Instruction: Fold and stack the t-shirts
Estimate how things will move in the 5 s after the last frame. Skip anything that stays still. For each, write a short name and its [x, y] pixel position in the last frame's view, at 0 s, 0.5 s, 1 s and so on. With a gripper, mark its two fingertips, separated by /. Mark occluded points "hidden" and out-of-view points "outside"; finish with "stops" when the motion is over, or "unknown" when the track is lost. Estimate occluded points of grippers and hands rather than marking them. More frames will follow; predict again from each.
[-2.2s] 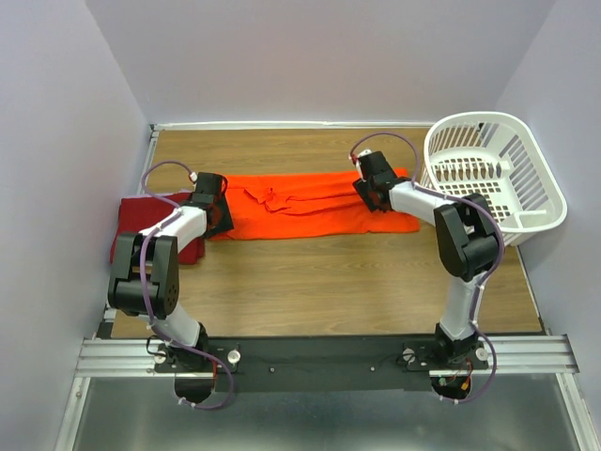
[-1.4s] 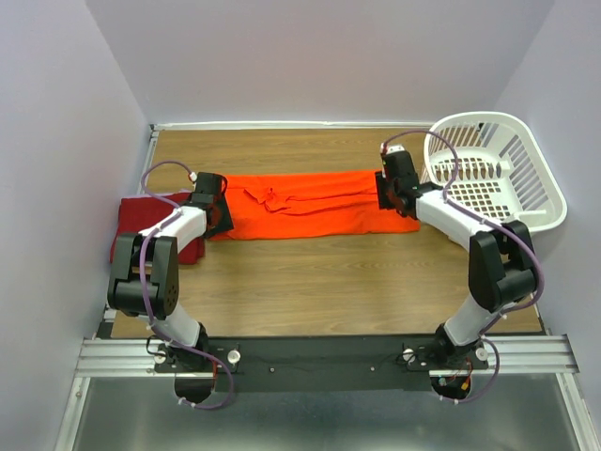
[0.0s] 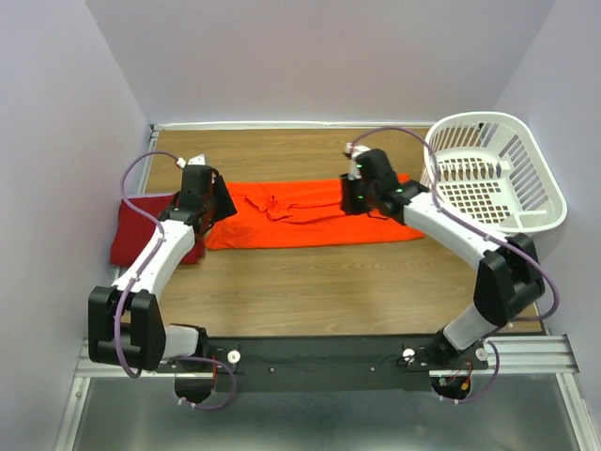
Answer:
robot's left gripper: [216, 212]/[233, 206] [249, 210]/[260, 205] [252, 210]/[262, 206] [257, 203]/[262, 201] [260, 202]/[260, 202] [259, 194]/[259, 194] [250, 196]/[250, 196] [245, 195]/[245, 195] [241, 200]/[241, 200] [241, 204]/[241, 204] [238, 212]/[238, 212]
robot's right gripper: [342, 207]/[348, 205] [287, 218]/[292, 214] [275, 217]/[279, 212] [274, 219]/[278, 215] [268, 218]/[273, 212] [271, 216]/[271, 216] [278, 215]/[278, 215] [280, 214]/[280, 214] [282, 215]/[282, 215] [282, 221]/[282, 221] [282, 224]/[284, 221]

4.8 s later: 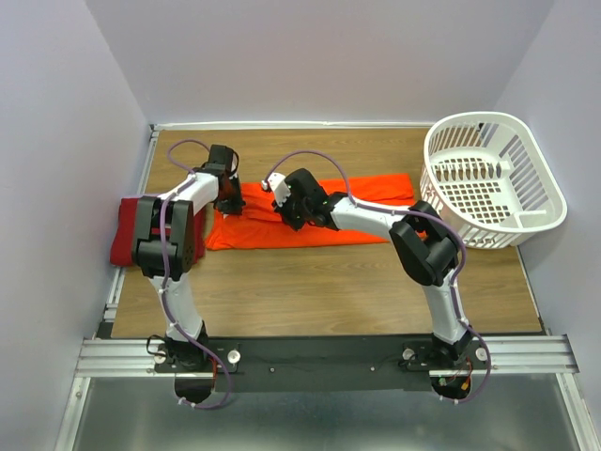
orange t-shirt: [315, 213] [315, 213] [315, 213] [316, 209] [323, 238] [321, 242] [321, 240] [332, 226] [341, 214] stops
robot's left gripper: [239, 213]/[239, 213] [225, 197]/[236, 194] [226, 237]/[236, 234] [233, 214]/[242, 212] [251, 179]/[263, 178] [200, 141]/[230, 134] [194, 203]/[224, 198] [202, 198]/[232, 195] [224, 206]/[250, 205] [272, 249]/[290, 251] [289, 284]/[306, 287]
robot's right gripper: [283, 222]/[283, 222] [295, 223]/[302, 215] [356, 224]/[367, 221] [354, 240]/[365, 239] [314, 304]/[325, 299] [301, 200]/[307, 198] [280, 189]/[284, 188] [311, 170]/[315, 170] [331, 161]/[342, 162] [371, 246]/[385, 248] [378, 277]/[390, 281]

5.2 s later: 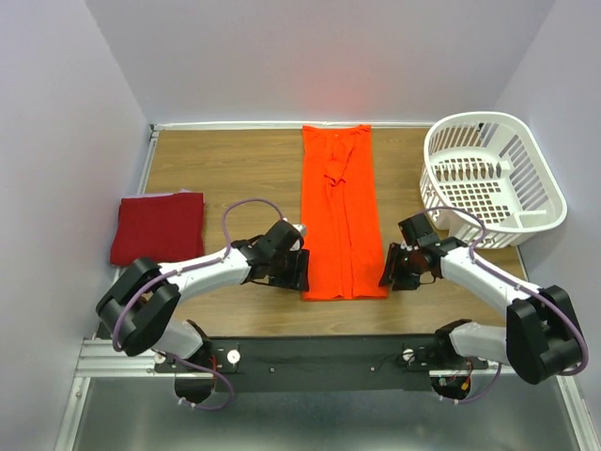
orange t-shirt: [341, 214] [341, 214] [340, 214] [339, 214] [335, 225] [328, 235] [329, 213] [328, 209] stops
robot's left gripper: [292, 286]/[309, 289] [295, 290]/[307, 291] [295, 289]/[304, 290] [300, 292]/[307, 293] [293, 309]/[293, 309] [292, 295]/[292, 295] [290, 229]/[290, 229] [286, 217]/[286, 217] [287, 214]/[287, 214] [291, 204]/[299, 204] [313, 248]/[315, 249]
robot's right gripper: [380, 284]/[391, 288] [380, 291]/[380, 291] [377, 291]/[377, 291] [374, 291]/[374, 291] [368, 307]/[368, 307] [366, 288]/[366, 288] [372, 229]/[372, 229] [370, 214]/[370, 214] [367, 215]/[370, 215] [353, 208]/[357, 208] [329, 225]/[329, 225]

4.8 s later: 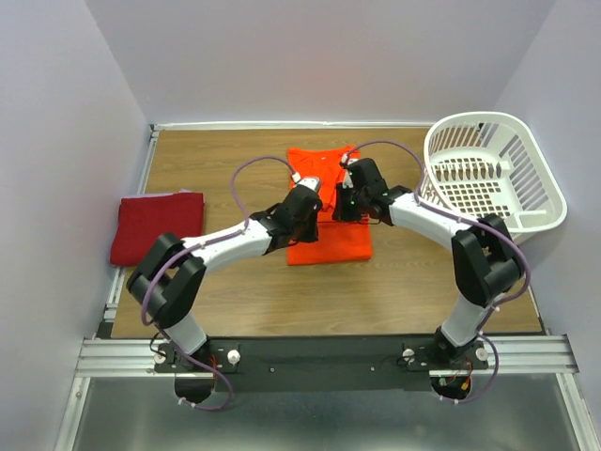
orange t-shirt: [328, 206] [328, 206] [327, 217] stops
robot's left gripper: [314, 232]/[316, 232] [315, 253]/[317, 254] [313, 265]/[314, 265] [303, 249]/[304, 249] [302, 242]/[303, 242] [285, 206]/[287, 206] [284, 235]/[285, 235] [291, 269]/[293, 269] [277, 262]/[291, 261] [260, 261]/[281, 259] [264, 264]/[285, 262]
robot's right gripper: [334, 217]/[335, 217] [327, 225]/[328, 225] [334, 184]/[335, 184] [340, 223]/[341, 223] [338, 246]/[339, 246] [339, 255]/[341, 255] [346, 263]/[347, 263] [361, 271]/[362, 272] [366, 257]/[371, 259] [364, 269]/[373, 270] [365, 271]/[375, 271]

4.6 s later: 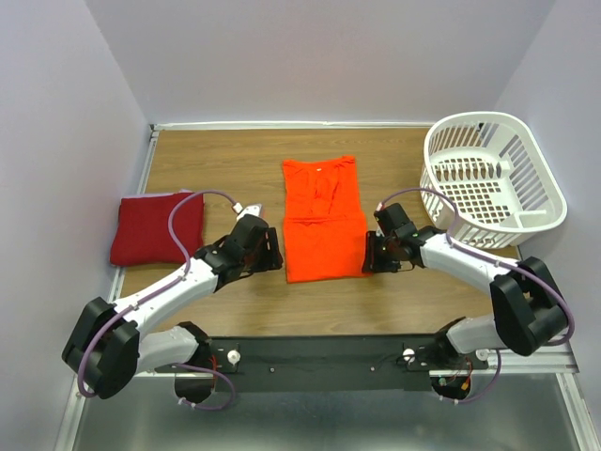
orange t-shirt: [324, 221] [324, 221] [324, 221] [324, 221] [324, 221] [323, 224] [315, 269] [316, 261] [317, 249] [314, 241] [312, 238]
robot's left gripper: [260, 261]/[282, 259] [265, 265]/[287, 264] [272, 273]/[293, 274] [282, 272]/[297, 273] [281, 274]/[296, 276] [294, 274]/[294, 274] [290, 348]/[290, 348] [288, 288]/[288, 288] [281, 251]/[281, 251] [271, 228]/[271, 228] [271, 222]/[271, 222]
robot's right gripper: [363, 269]/[373, 270] [365, 270]/[373, 271] [365, 271]/[365, 271] [362, 272]/[362, 272] [362, 272]/[362, 272] [361, 272]/[361, 272] [363, 340]/[363, 340] [365, 280]/[365, 280] [359, 237]/[359, 237] [354, 213]/[354, 213] [348, 208]/[348, 208]

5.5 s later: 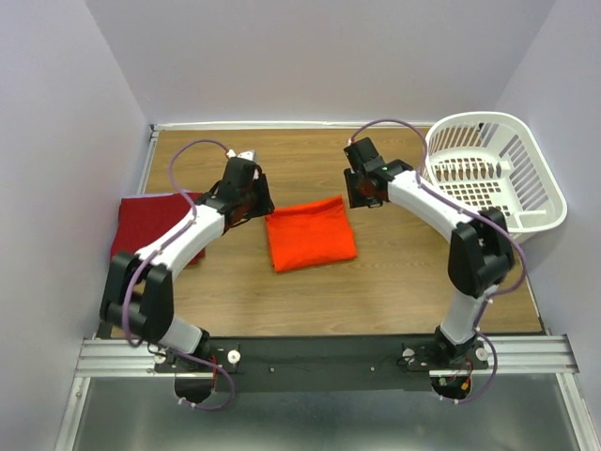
orange t-shirt: [311, 235] [311, 235] [312, 230] [314, 223] stops
robot's left gripper: [260, 209]/[273, 207] [278, 220]/[282, 219] [278, 192]/[282, 191] [270, 194]/[276, 192] [275, 218]/[280, 216] [224, 176]/[248, 169] [191, 209]/[215, 200] [192, 206]/[215, 198] [220, 221]/[241, 214] [255, 228]/[274, 218] [278, 238]/[294, 227]
robot's right gripper: [352, 205]/[360, 203] [322, 209]/[326, 209] [336, 194]/[340, 194] [341, 208]/[344, 209] [347, 238]/[350, 239] [306, 229]/[318, 223] [274, 264]/[286, 251] [276, 262]/[282, 253] [283, 256]/[283, 256] [284, 240]/[284, 240] [283, 242]/[283, 242]

